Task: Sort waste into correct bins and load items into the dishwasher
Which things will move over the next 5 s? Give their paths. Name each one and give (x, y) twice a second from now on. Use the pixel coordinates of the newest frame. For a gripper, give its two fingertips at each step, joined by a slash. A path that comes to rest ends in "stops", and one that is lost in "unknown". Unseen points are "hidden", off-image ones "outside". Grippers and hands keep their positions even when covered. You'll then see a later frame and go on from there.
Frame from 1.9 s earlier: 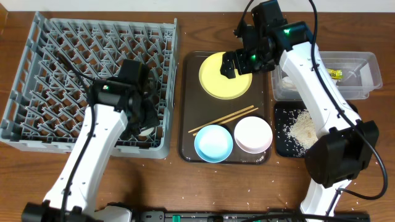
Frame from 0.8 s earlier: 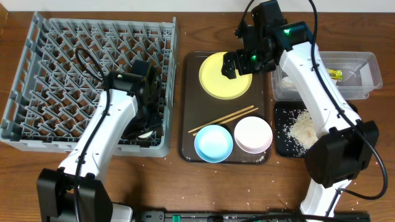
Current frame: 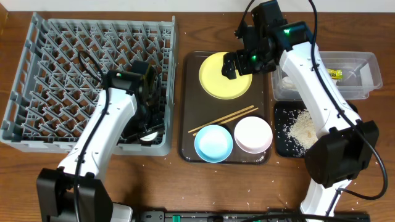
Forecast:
light blue bowl: (214, 144) (214, 144) (214, 144) (214, 144) (214, 144) (214, 144) (214, 144) (214, 144) (216, 142) (218, 137) (217, 121)
pale pink bowl: (253, 134) (253, 134) (253, 134) (253, 134) (253, 134) (253, 134) (253, 134) (253, 134) (253, 134) (253, 125) (253, 121)
robot's left gripper: (142, 139)/(157, 133) (140, 140)/(158, 134) (139, 134)/(161, 126) (145, 115)/(167, 109) (162, 116)/(184, 115) (176, 113)/(197, 113) (189, 127)/(210, 128) (192, 131)/(210, 133) (199, 136)/(210, 138) (202, 140)/(203, 140) (204, 123)/(205, 123)
robot's right gripper: (223, 73)/(251, 68) (223, 73)/(250, 68) (223, 73)/(250, 68) (223, 73)/(251, 68) (224, 74)/(251, 69) (229, 67)/(257, 63) (232, 66)/(260, 62) (232, 66)/(260, 62) (232, 67)/(260, 62) (233, 66)/(259, 62) (293, 36)/(325, 42)

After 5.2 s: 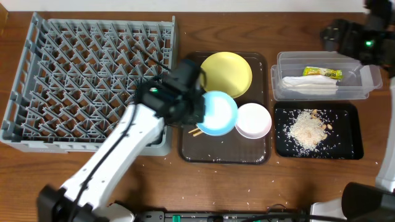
light blue bowl: (216, 113) (168, 81) hidden (119, 110) (119, 110) (120, 110) (121, 110) (122, 109) (125, 102) (118, 91) (109, 85)
robot's left gripper: (194, 113)/(196, 113) (144, 85)/(146, 85) (104, 77)/(105, 77) (115, 77)/(116, 76) (121, 78)/(123, 78) (93, 95)/(112, 87) (94, 111)/(112, 101) (101, 115)/(119, 106) (113, 114)/(115, 113) (106, 104)/(107, 104) (91, 93)/(92, 93)
robot's right gripper: (324, 34)/(355, 45) (341, 40)/(374, 54) stops

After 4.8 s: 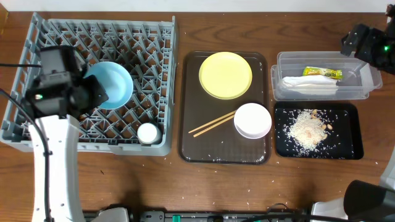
light blue bowl: (109, 85) hidden (126, 91) (127, 86) (129, 83) (131, 82) (135, 82) (138, 82) (136, 83) (131, 86) (131, 85)
robot's left gripper: (90, 96)/(91, 95) (100, 87)/(101, 87) (112, 92)/(113, 92) (113, 92)/(114, 91) (119, 87)/(120, 87) (117, 81)/(118, 81) (130, 80)/(130, 80) (129, 80)/(130, 80) (125, 87)/(125, 87) (120, 87)/(121, 87) (120, 88)/(121, 88)

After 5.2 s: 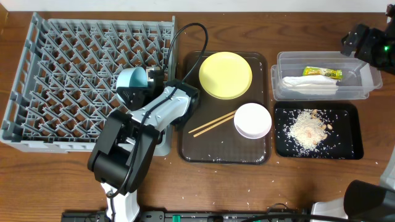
light blue bowl: (131, 85) (131, 75) (134, 67) (134, 65) (134, 66) (135, 66) (135, 66) (135, 66) hidden hidden hidden
robot's left gripper: (119, 90)/(122, 90) (125, 92)/(131, 92) (126, 92)/(136, 90) (138, 71)/(162, 65) (120, 60)/(136, 52) (136, 44)/(142, 44) (105, 59)/(123, 51) (110, 75)/(125, 68) (116, 69)/(117, 68) (115, 63)/(116, 63) (110, 69)/(112, 69)

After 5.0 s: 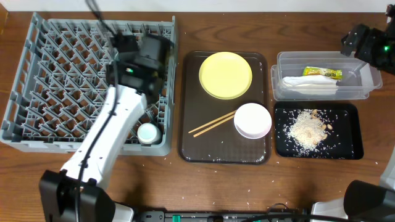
light blue bowl: hidden (126, 80) (131, 85) (143, 89) (151, 97) (153, 103) stops
pale pink bowl: (252, 121) (252, 121) (252, 121) (252, 121) (252, 121) (252, 121) (252, 121) (253, 121) (254, 120) (246, 112) (204, 86)
robot's left gripper: (111, 69)/(112, 69) (113, 84)/(113, 84) (122, 88)/(122, 88) (132, 90)/(137, 89) (144, 101)/(158, 102) (186, 94)/(207, 92) (224, 112)/(242, 111) (231, 118)/(245, 117) (238, 119)/(239, 119) (232, 110)/(233, 110) (181, 76)/(182, 76)

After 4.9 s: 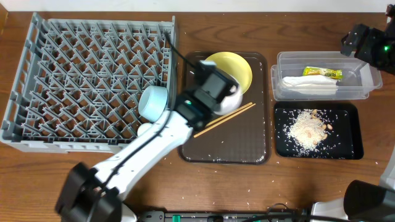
pale pink bowl: (222, 95) (133, 49) (128, 52) (130, 57) (132, 61) (138, 64) (142, 63) (149, 62) (154, 63) stops
robot's left gripper: (199, 87)/(201, 87) (117, 51)/(118, 50) (118, 49)/(119, 49) (121, 56)/(122, 56) (127, 56)/(128, 56) (131, 55)/(131, 55) (138, 50)/(146, 52) (142, 48)/(153, 50) (148, 47)/(165, 51) (176, 50)/(199, 54) (203, 64)/(221, 60)

